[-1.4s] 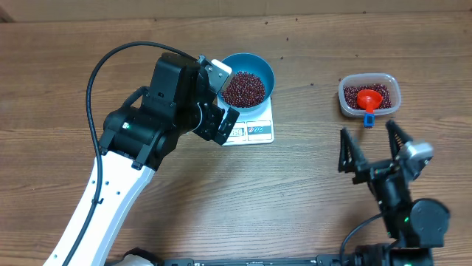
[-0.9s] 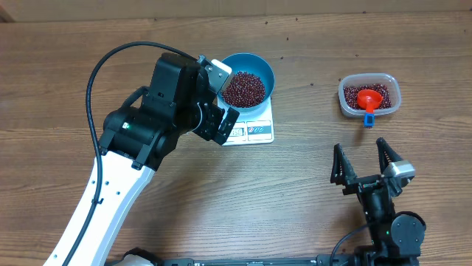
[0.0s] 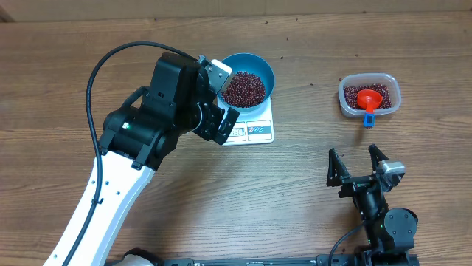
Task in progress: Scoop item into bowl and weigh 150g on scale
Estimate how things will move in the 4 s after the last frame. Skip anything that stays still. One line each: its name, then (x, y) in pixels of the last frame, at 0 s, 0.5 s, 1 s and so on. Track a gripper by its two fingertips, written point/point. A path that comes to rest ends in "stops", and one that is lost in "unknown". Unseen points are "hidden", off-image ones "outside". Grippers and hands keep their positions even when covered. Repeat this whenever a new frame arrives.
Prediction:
robot's left gripper: (199, 93)/(236, 115) (192, 100)/(229, 120) (154, 107)/(195, 119) (138, 140)/(179, 149) (123, 149)/(165, 151) (123, 156)/(163, 155) stops

